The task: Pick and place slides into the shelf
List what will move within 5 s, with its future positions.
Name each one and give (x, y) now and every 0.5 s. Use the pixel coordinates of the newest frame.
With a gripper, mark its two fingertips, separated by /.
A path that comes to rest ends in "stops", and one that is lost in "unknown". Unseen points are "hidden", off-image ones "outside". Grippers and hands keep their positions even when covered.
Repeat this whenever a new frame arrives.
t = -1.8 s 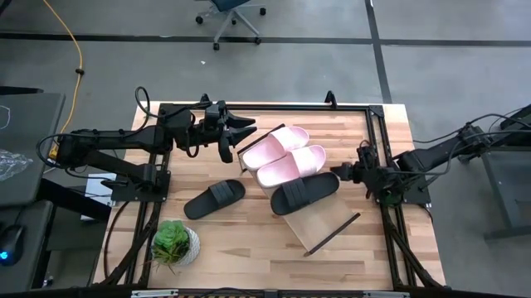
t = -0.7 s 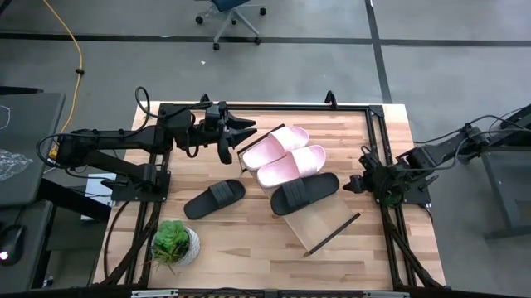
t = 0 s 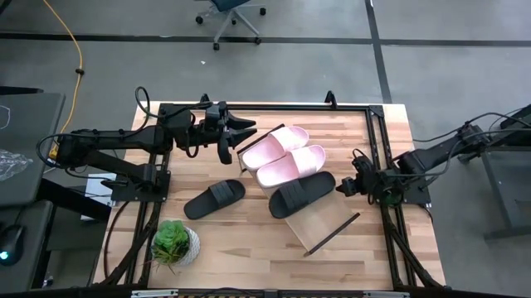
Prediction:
robot's left gripper: (256, 124)/(257, 130) (255, 132)/(256, 138) (219, 141)/(221, 145) (205, 168)/(208, 171) (208, 180)/(212, 183) (210, 189)/(214, 191) (214, 198)/(219, 199) (211, 197)/(216, 198) (212, 193)/(217, 194) (219, 199)/(224, 199) (221, 197)/(225, 198)
robot's right gripper: (337, 189)/(342, 187) (342, 169)/(346, 168) (345, 165)/(348, 165) (345, 166)/(349, 165) (345, 172)/(349, 170) stops

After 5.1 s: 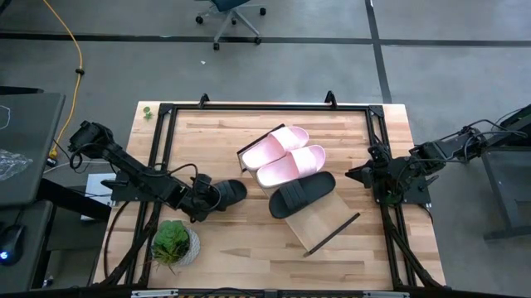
black slide sandal: (217, 199) (217, 199) (212, 197) (208, 188) (203, 170) (204, 152) (225, 142) (245, 143) (264, 145) (279, 145) (283, 147)
robot's left gripper: (221, 197)/(225, 198) (223, 197)/(223, 197) (222, 201)/(222, 201) (218, 192)/(218, 192) (209, 176)/(209, 176) (212, 166)/(212, 166) (230, 155)/(230, 155) (255, 160)/(255, 160) (269, 168)/(269, 168) (277, 165)/(277, 165) (282, 167)/(282, 167)
robot's right gripper: (346, 174)/(349, 171) (346, 174)/(349, 171) (346, 174)/(349, 171) (346, 174)/(349, 171) (345, 174)/(348, 171) (343, 171)/(345, 168) (340, 164)/(341, 161) (339, 162)/(339, 159) (338, 160)/(338, 157) (335, 162)/(334, 157) (328, 155)/(328, 149)

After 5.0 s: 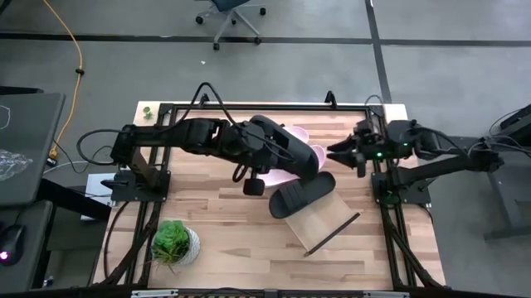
black slide sandal: (283, 147) (281, 144) (281, 145) (281, 145) (290, 130) (318, 93) (348, 60) (385, 43) (374, 41) (373, 43) (365, 48)
robot's left gripper: (282, 167)/(282, 167) (281, 164)/(281, 164) (281, 165)/(281, 165) (282, 164)/(282, 165) (281, 148)/(281, 156) (281, 121)/(285, 134) (300, 95)/(306, 106) (328, 85)/(330, 92) (331, 87)/(333, 93) (331, 86)/(333, 94) (328, 81)/(335, 98)
robot's right gripper: (328, 155)/(328, 149) (317, 164)/(317, 153) (306, 163)/(306, 152) (306, 156)/(306, 154) (310, 151)/(310, 150) (337, 119)/(337, 119) (356, 93)/(357, 93) (374, 81)/(374, 80) (363, 79)/(363, 78) (361, 80)/(361, 79) (358, 84)/(358, 83)

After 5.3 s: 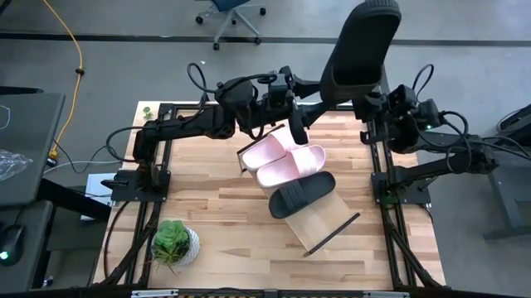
black slide sandal: (360, 51) (359, 54) (358, 58) (360, 64) (355, 67) (337, 101) (318, 143) (307, 156) (302, 158) stops
robot's left gripper: (330, 84)/(335, 101) (333, 93)/(334, 98) (333, 94)/(334, 97) (333, 93)/(333, 95) (327, 85)/(328, 87) (302, 117)/(302, 119) (276, 150)/(276, 151) (267, 163)/(267, 164) stops
robot's right gripper: (352, 85)/(352, 84) (350, 86)/(350, 85) (350, 87)/(350, 85) (352, 88)/(351, 83) (360, 98)/(360, 92) (370, 120)/(369, 116) (368, 140)/(366, 136) (361, 150)/(355, 141) (351, 153)/(346, 143) (343, 157)/(337, 147) (335, 153)/(331, 146)

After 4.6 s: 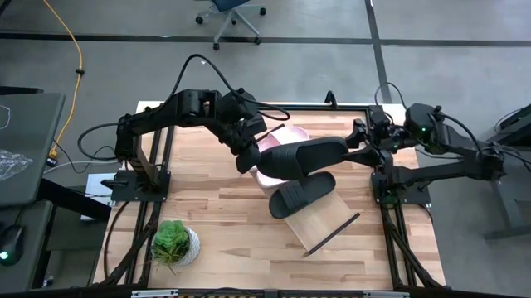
black slide sandal: (302, 158) (302, 156) (315, 152) (332, 169) (341, 180) (339, 183) (325, 185) (311, 207) (323, 199) (336, 190) (329, 204)
robot's left gripper: (264, 163)/(264, 164) (263, 164)/(263, 165) (266, 160)/(266, 163) (271, 147)/(271, 151) (281, 141)/(280, 146) (254, 129)/(253, 134) (252, 127)/(251, 132) stops
robot's right gripper: (341, 157)/(335, 147) (335, 150)/(332, 145) (345, 145)/(344, 144) (368, 156)/(368, 156) (364, 166)/(364, 166) (360, 168)/(361, 168) (355, 167)/(354, 167) (333, 189)/(332, 188) (347, 188)/(346, 187) (361, 175)/(361, 174) (348, 193)/(347, 193)

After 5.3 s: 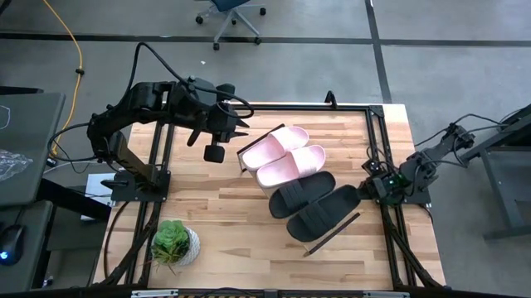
robot's right gripper: (346, 197)/(346, 197) (345, 197)/(345, 197) (344, 201)/(344, 201) (340, 203)/(340, 203) (339, 202)/(340, 202) (340, 203)/(340, 203) (340, 203)/(342, 202) (343, 196)/(345, 196) (353, 177)/(354, 177) (356, 177)/(358, 176) (352, 190)/(354, 189)

